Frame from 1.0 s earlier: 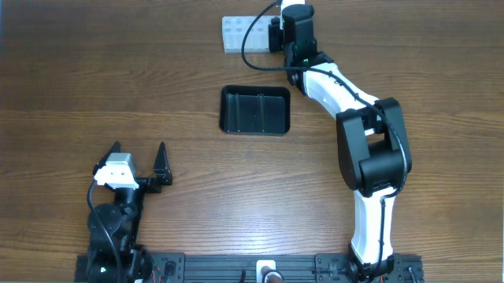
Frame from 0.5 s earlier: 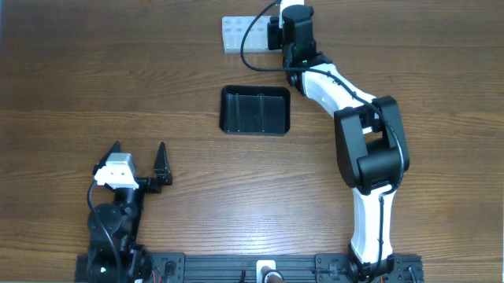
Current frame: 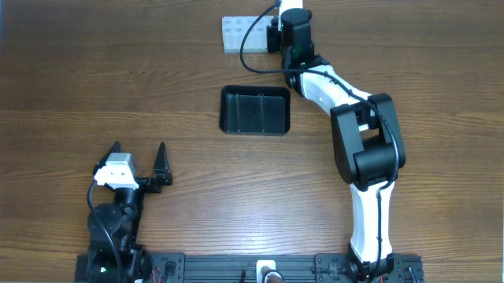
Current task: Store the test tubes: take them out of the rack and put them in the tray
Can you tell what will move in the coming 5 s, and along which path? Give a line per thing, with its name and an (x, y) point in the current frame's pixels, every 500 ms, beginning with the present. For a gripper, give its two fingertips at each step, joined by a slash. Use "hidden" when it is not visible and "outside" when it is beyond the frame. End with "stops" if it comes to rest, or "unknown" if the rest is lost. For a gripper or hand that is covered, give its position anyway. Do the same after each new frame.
robot's right gripper: (276, 18)/(284, 17) (278, 17)/(282, 16) (279, 17)/(282, 17) outside (285, 63)/(288, 62) (275, 89)/(277, 89) (275, 92)/(278, 92) (275, 95)/(278, 96) (272, 95)/(279, 95) (272, 60)/(290, 60) (348, 26)/(393, 25)

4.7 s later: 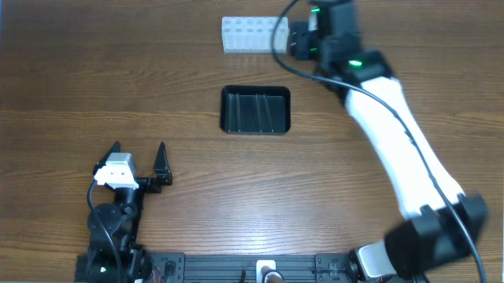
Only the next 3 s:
robot's right gripper: (298, 25)/(329, 23) (363, 70)/(410, 71) (364, 131)/(411, 137) (357, 141)/(401, 147) stops

